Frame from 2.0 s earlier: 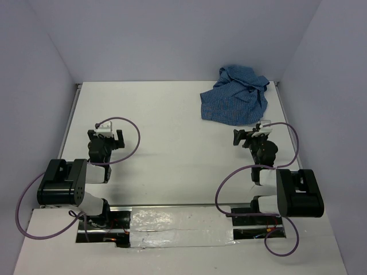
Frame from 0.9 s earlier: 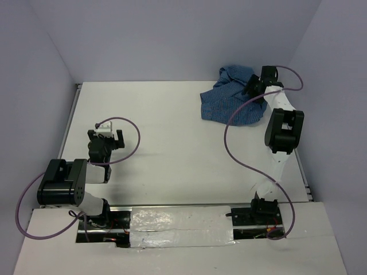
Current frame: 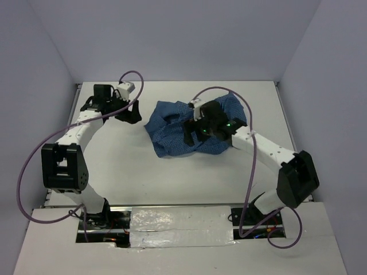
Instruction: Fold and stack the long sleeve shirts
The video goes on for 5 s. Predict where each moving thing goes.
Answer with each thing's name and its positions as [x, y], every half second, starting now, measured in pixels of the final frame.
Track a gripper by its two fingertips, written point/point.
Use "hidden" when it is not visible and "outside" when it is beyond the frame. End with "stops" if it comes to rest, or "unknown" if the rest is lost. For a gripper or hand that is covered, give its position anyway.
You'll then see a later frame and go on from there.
blue checked long sleeve shirt: [194, 127] [194, 127] [195, 124] [201, 113] [192, 103] [178, 131] [186, 127] [186, 127] [185, 126] [182, 125] [166, 124]
robot's left gripper: [129, 113]/[142, 118] [144, 127]/[155, 133] [156, 134]/[159, 137] [148, 76]/[148, 76] [112, 57]/[119, 59] [114, 67]/[124, 70] [160, 139]/[166, 153] [154, 161]/[156, 178] [154, 164]/[154, 164] [129, 86]/[129, 86] [105, 72]/[123, 75]
robot's right gripper: [184, 141]/[199, 133] [220, 138]/[236, 144] [223, 140]/[225, 141] [229, 73]/[229, 73] [191, 42]/[191, 42] [220, 80]/[223, 81] [223, 118]/[237, 124] [224, 122]/[236, 129] [232, 123]/[241, 127] [229, 134]/[229, 134] [195, 131]/[210, 130]

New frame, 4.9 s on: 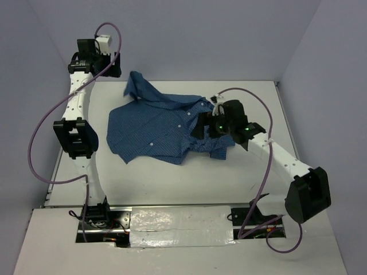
blue checked long sleeve shirt: [166, 124] [166, 124] [166, 124] [165, 117] [155, 81] [168, 119] [164, 125] [163, 125] [163, 125] [165, 124] [169, 97]
robot's left gripper: [104, 69]/[121, 72] [159, 129]/[166, 142] [177, 148]/[184, 163] [181, 143]/[181, 143] [117, 42]/[117, 42] [144, 96]/[147, 105] [142, 125]/[146, 133] [155, 136]/[160, 143] [159, 142]/[166, 150] [155, 148]/[155, 148] [132, 99]/[132, 99]
robot's right gripper: [192, 133]/[206, 131] [224, 133]/[238, 141] [219, 136]/[228, 143] [219, 116]/[219, 116] [219, 59]/[219, 59] [219, 86]/[219, 86] [217, 102]/[217, 102] [218, 106]/[218, 106] [220, 102]/[220, 102] [226, 101]/[226, 101] [235, 70]/[235, 70]

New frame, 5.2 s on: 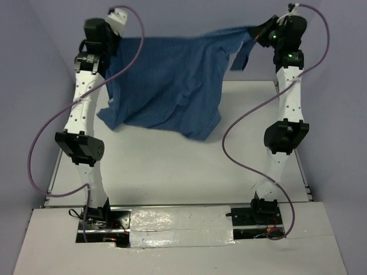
blue checked long sleeve shirt: [171, 82] [180, 64] [164, 122] [165, 131] [165, 132] [164, 132] [163, 133] [163, 135] [164, 140] stops
robot's left gripper: [112, 41]/[112, 41] [109, 43]/[109, 43] [116, 163]/[116, 163] [114, 165]/[114, 165] [113, 166]/[113, 166] [113, 170]/[113, 170] [112, 173]/[112, 173] stops
robot's right gripper: [249, 30]/[249, 30] [261, 32]/[261, 32] [206, 161]/[213, 161] [224, 133]/[239, 139] [241, 148]/[256, 156] [238, 150]/[242, 151] [235, 147]/[235, 147] [202, 157]/[202, 157] [179, 177]/[191, 162] [219, 122]/[232, 125] [216, 129]/[222, 130]

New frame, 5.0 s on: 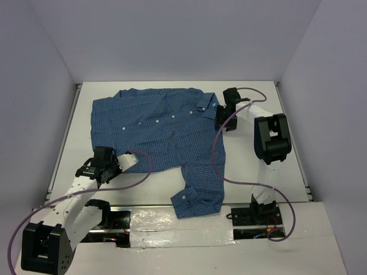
blue checked long sleeve shirt: [164, 140] [168, 141] [174, 144] [178, 145] [177, 141] [175, 125] stops
robot's left gripper: [110, 171]/[110, 171] [115, 164]/[115, 164] [119, 167]/[119, 167] [119, 167]/[119, 167] [120, 161]/[120, 161] [126, 144]/[126, 144] [127, 153]/[127, 153] [127, 155]/[127, 155] stops
robot's right gripper: [216, 129]/[225, 131] [233, 143]/[233, 143] [236, 149]/[248, 154] [218, 174]/[229, 177] [212, 148]/[222, 152] [211, 121]/[223, 123] [224, 167]/[237, 171] [224, 171]/[235, 177] [208, 164]/[221, 164] [198, 179]/[210, 173] [204, 176]/[204, 176]

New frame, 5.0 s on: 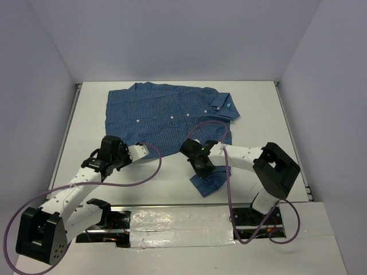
blue checked long sleeve shirt: [173, 127] [173, 129] [173, 129] [173, 129] [173, 129] [172, 130] [171, 130] [169, 129] [168, 125] [166, 118] [163, 117]
robot's left gripper: [126, 157]/[126, 157] [125, 159]/[125, 159] [125, 158]/[125, 158] [124, 159]/[124, 159] [124, 159]/[124, 159] [118, 165]/[118, 165] [120, 174]/[120, 174] [122, 168]/[122, 168] [111, 154]/[111, 154] [108, 145]/[108, 145] [105, 144]/[105, 144]
robot's right gripper: [204, 176]/[204, 176] [204, 179]/[209, 177] [202, 185]/[210, 182] [205, 188]/[208, 187] [205, 189]/[205, 189] [213, 183]/[213, 183] [236, 148]/[236, 148] [224, 115]/[224, 115] [200, 82]/[200, 82] [191, 56]/[191, 56] [185, 55]/[185, 55]

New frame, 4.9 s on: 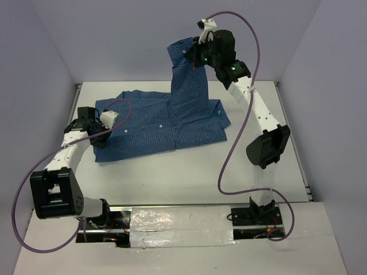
blue checked long sleeve shirt: [163, 117] [163, 118] [159, 122] [157, 124] [157, 124] [160, 130] [162, 142] stops
robot's left gripper: [105, 145]/[105, 145] [105, 145]/[105, 145] [98, 139]/[108, 143] [87, 142]/[102, 144] [94, 156]/[106, 156] [103, 155]/[103, 155] [93, 166]/[101, 168] [134, 105]/[141, 111] [188, 125]/[195, 132] [189, 129]/[194, 132] [190, 133]/[190, 133]
robot's right gripper: [185, 55]/[185, 55] [186, 58]/[186, 58] [181, 69]/[189, 68] [203, 105]/[219, 108] [215, 135]/[228, 141] [221, 144]/[221, 144] [219, 170]/[233, 178] [219, 131]/[225, 132] [212, 127]/[220, 130] [210, 129]/[217, 131] [212, 134]/[212, 134]

